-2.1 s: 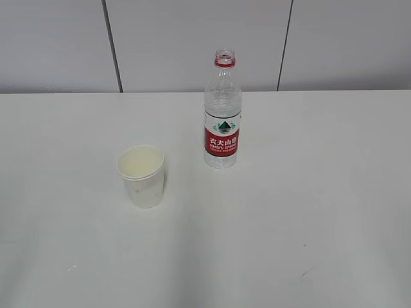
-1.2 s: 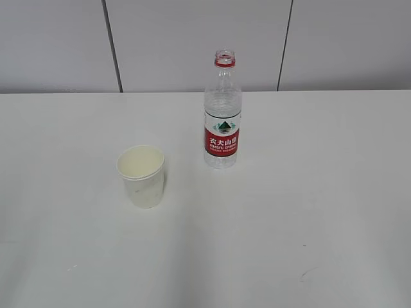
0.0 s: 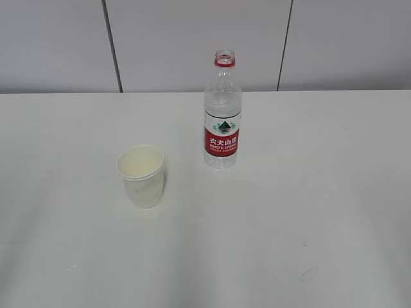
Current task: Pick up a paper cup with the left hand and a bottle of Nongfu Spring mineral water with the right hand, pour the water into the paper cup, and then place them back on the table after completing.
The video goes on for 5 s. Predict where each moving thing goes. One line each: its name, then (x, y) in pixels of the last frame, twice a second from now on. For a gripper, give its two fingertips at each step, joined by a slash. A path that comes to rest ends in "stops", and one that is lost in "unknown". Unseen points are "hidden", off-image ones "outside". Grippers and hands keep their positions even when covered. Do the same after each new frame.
robot's left gripper: outside outside outside outside/(17, 116) (43, 187)/(70, 196) (95, 172)/(119, 187) (121, 176)/(143, 192) (137, 172)/(157, 187) (145, 178)/(162, 192) (144, 178)/(159, 188) (145, 178)/(158, 188)
robot's right gripper: outside outside outside (357, 122)/(395, 105) (315, 156)/(344, 140) (308, 168)/(335, 152) (306, 163)/(333, 147) (298, 167)/(324, 150) (290, 165)/(315, 145) (267, 169)/(286, 150) (235, 155)/(253, 138)

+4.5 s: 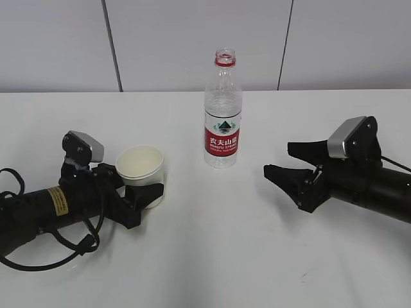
white paper cup: (141, 176) (141, 176) (141, 175) (141, 175) (140, 174) (139, 174) (138, 173) (138, 172) (139, 169) (140, 166) (140, 166)
clear water bottle with red label: (222, 114) (221, 113) (221, 112) (220, 112) (220, 112) (220, 112) (222, 111) (217, 110) (205, 109) (194, 108) (188, 109)
robot's left gripper: (144, 177)/(159, 188) (145, 178)/(158, 188) (145, 178)/(158, 187) (145, 178)/(157, 187) (145, 177)/(157, 186) (143, 176)/(156, 185) (143, 176)/(156, 184) (143, 175)/(155, 183) (142, 167)/(155, 175) stops
robot's right gripper: (268, 170)/(287, 150) (235, 156)/(253, 138) (225, 142)/(246, 128) (213, 139)/(234, 123) (208, 140)/(229, 124) (205, 143)/(226, 128) (206, 137)/(224, 124) (207, 136)/(221, 123) (205, 128)/(217, 109) (196, 124)/(203, 101) (192, 117)/(195, 92)

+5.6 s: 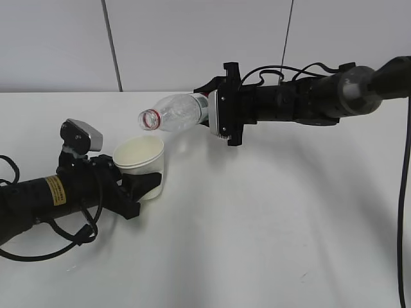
white paper cup: (141, 167) (141, 172) (143, 176) (145, 179) (145, 180) (145, 182) (145, 182) (145, 181) (138, 169) (133, 161) (129, 164)
clear water bottle with red label: (186, 110) (186, 103) (187, 105) (188, 107) (188, 108) (188, 109) (188, 109) (188, 109) (186, 97) (185, 85) (188, 72)
robot's left gripper: (145, 169)/(157, 178) (144, 176)/(156, 185) (146, 178)/(157, 188) (148, 181)/(159, 192) (148, 183)/(159, 193) (148, 183)/(159, 194) (148, 183)/(159, 194) (148, 183)/(159, 194) (144, 177)/(156, 186) (134, 157)/(148, 165) (132, 167)/(145, 173)
robot's right gripper: (199, 117)/(198, 93) (200, 106)/(197, 82) (201, 106)/(197, 82) (199, 106)/(194, 83) (200, 105)/(193, 83) (200, 105)/(193, 83) (200, 105)/(193, 83) (200, 105)/(193, 83) (199, 105)/(194, 82) (193, 104)/(200, 82) (185, 102)/(197, 88)

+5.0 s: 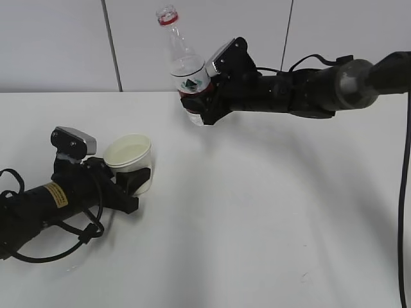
clear water bottle with red label: (188, 71) (192, 87) (197, 97) (199, 107) (199, 112) (198, 115) (200, 114) (203, 113) stops
robot's left gripper: (132, 167)/(146, 173) (131, 166)/(145, 172) (131, 166)/(145, 172) (132, 166)/(145, 173) (131, 168)/(148, 177) (121, 178)/(142, 189) (95, 183)/(118, 193) (62, 162)/(87, 169) (39, 139)/(68, 146) (6, 131)/(38, 138) outside/(14, 120)
robot's right gripper: (186, 101)/(199, 87) (183, 115)/(196, 104) (186, 128)/(200, 117) (186, 133)/(200, 123) (187, 138)/(201, 125) (186, 141)/(204, 123) (208, 136)/(224, 119) (239, 122)/(256, 106) (289, 94)/(313, 79) (376, 94)/(407, 79) (380, 84)/outside

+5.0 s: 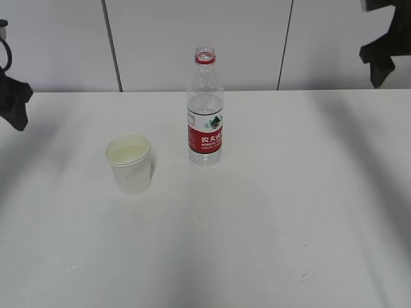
robot's left gripper: outside/(17, 116) outside/(16, 80) outside outside outside stops
robot's right gripper: (377, 78)/outside (353, 42)/(388, 39) (385, 7)/outside outside outside outside stops

